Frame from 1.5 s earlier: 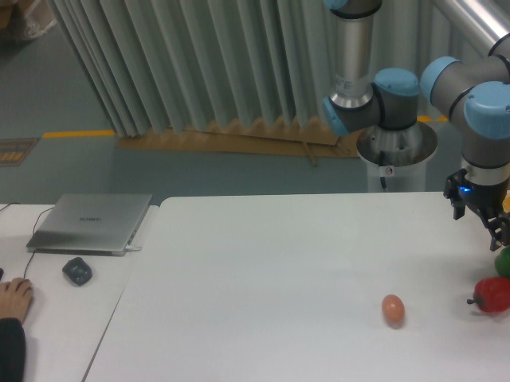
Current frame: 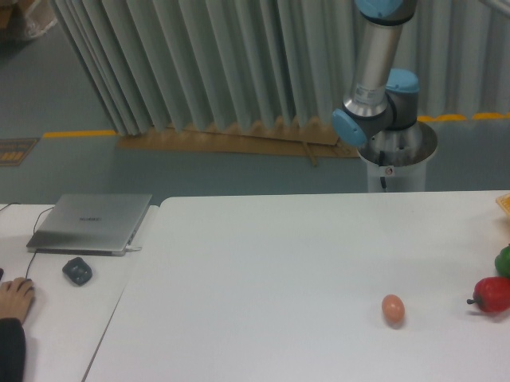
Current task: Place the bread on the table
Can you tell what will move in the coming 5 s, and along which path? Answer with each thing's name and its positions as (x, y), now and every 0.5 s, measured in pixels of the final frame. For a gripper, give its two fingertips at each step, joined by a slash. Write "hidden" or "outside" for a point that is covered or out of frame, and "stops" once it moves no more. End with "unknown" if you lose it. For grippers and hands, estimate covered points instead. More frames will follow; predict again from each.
pale yellow bread piece: hidden hidden hidden hidden hidden hidden hidden hidden (485, 255) (462, 266) (439, 276)
gripper: outside outside outside outside outside outside outside outside outside/(493, 239) (506, 288)/(488, 278) (465, 280)/(449, 271)

